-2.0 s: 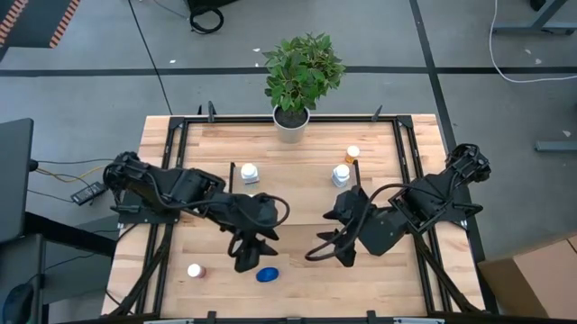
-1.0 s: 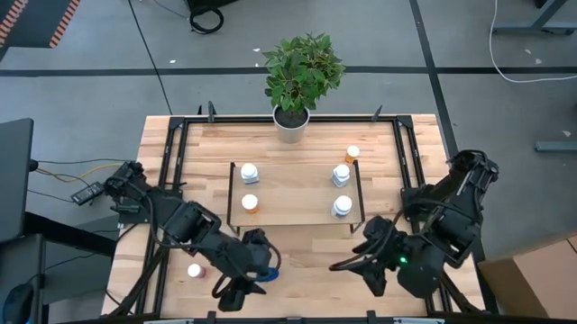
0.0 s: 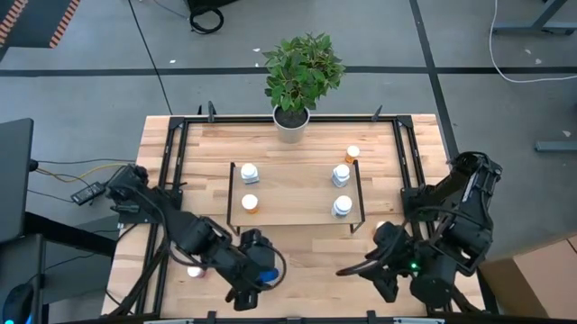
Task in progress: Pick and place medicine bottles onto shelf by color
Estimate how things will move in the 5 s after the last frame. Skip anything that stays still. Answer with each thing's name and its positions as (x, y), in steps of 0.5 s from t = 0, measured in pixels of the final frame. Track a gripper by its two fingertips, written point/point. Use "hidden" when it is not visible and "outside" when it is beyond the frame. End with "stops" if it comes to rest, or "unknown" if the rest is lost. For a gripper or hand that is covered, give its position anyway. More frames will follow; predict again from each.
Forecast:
white bottle with blue cap: (267, 274) (269, 285) (271, 296) (272, 305) (273, 305) hidden hidden (282, 304) stops
robot's left gripper: (270, 269)/(270, 287) (267, 268)/(268, 290) (269, 267)/(271, 288) (268, 267)/(271, 287) (263, 282)/(268, 302) (268, 289)/(274, 307) (271, 282)/(276, 300) (275, 292)/(280, 310) (273, 287)/(278, 305) (274, 282)/(280, 300) (277, 289)/(283, 306)

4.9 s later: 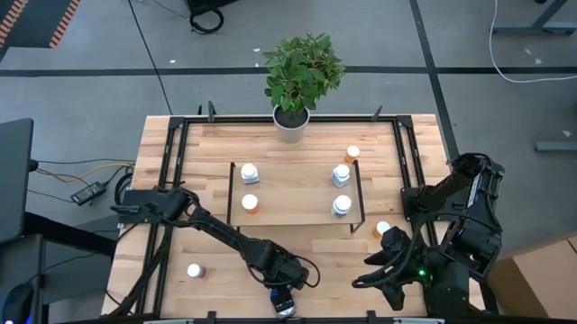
robot's left gripper: (275, 286)/(281, 303) (273, 296)/(279, 313) (277, 300)/(283, 317) (282, 296)/(287, 313) (285, 301)/(283, 322) (294, 303)/outside (298, 301)/(299, 322) (290, 292)/(291, 314) (286, 294)/(287, 322) stops

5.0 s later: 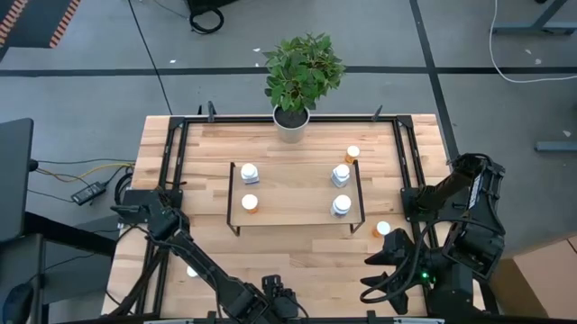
white bottle with blue cap: hidden hidden hidden hidden hidden hidden hidden (289, 233) (285, 186) (279, 174) (283, 179)
robot's left gripper: (287, 297)/(289, 322) (288, 300)/(290, 319) (289, 303)/(290, 318) (288, 301)/(290, 319) (284, 298)/(286, 318) (287, 302)/(288, 317) (285, 284)/(288, 299) (287, 222)/(292, 235) (280, 171)/(285, 183) (277, 169)/(282, 181) (282, 171)/(284, 184)
robot's right gripper: (361, 281)/(365, 263) (361, 281)/(365, 263) (361, 281)/(365, 263) (361, 281)/(365, 263) (361, 281)/(365, 263) (361, 281)/(365, 263) (362, 281)/(365, 262) (356, 268)/(361, 249) (341, 244)/(349, 228) (330, 226)/(340, 212) (330, 227)/(340, 213)

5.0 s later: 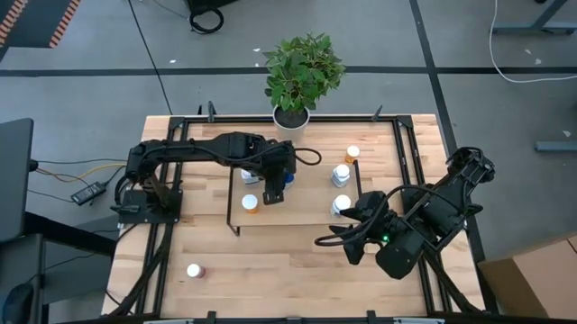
robot's left gripper: (282, 171)/(284, 184) (282, 169)/(283, 182) (282, 168)/(283, 181) (281, 166)/(282, 184) (281, 156)/(283, 175) (255, 164)/(259, 185) (239, 202)/(245, 219) (217, 244)/(223, 261) (191, 258)/(199, 274) (187, 268)/(196, 288) (190, 263)/(199, 281)
robot's right gripper: (330, 227)/(340, 213) (330, 228)/(340, 214) (330, 228)/(340, 214) (330, 228)/(340, 214) (330, 229)/(340, 214) (332, 233)/(341, 218) (329, 232)/(338, 216) (331, 238)/(339, 222) (335, 247)/(343, 229) stops

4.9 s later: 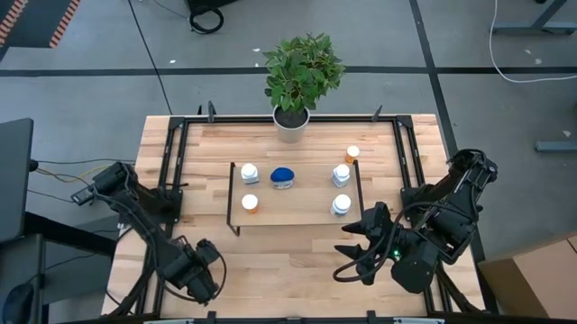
pink bottle with white cap: hidden hidden hidden hidden hidden (255, 240) (265, 223) (275, 204) (281, 203) (284, 204) (288, 200)
robot's left gripper: (188, 261)/(198, 279) (189, 263)/(198, 280) (194, 268)/(201, 284) (194, 276)/(199, 286) (213, 272)/(216, 284) (243, 238)/(244, 251) (261, 218)/(260, 231) (271, 195)/(269, 208) (278, 195)/(276, 208) (279, 195)/(278, 208) (287, 188)/(286, 202)
robot's right gripper: (335, 247)/(342, 229) (335, 246)/(342, 229) (334, 245)/(342, 228) (334, 245)/(342, 227) (334, 244)/(342, 226) (350, 262)/(356, 245) (348, 262)/(358, 254) (339, 252)/(351, 247) (314, 239)/(325, 233) (296, 217)/(308, 211) (289, 211)/(301, 204)

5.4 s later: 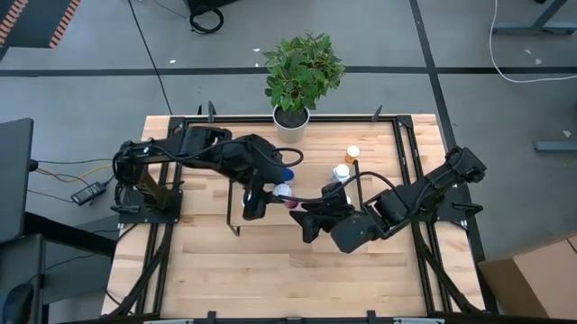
robot's left gripper: (285, 187)/(283, 201) (286, 190)/(284, 204) (286, 200)/(283, 212) (284, 194)/(281, 206) (283, 195)/(281, 207) (282, 194)/(281, 205) (282, 195)/(281, 207) (281, 196)/(279, 209) (282, 193)/(279, 212) (289, 184)/(287, 209) (282, 167)/(280, 194)
robot's right gripper: (290, 212)/(301, 206) (292, 226)/(303, 219) (302, 250)/(311, 242) (310, 259)/(319, 252) (310, 257)/(319, 249) (310, 256)/(319, 248) (309, 255)/(319, 248) (309, 255)/(319, 248) (309, 255)/(318, 248) (309, 250)/(318, 245) (320, 201)/(332, 192)

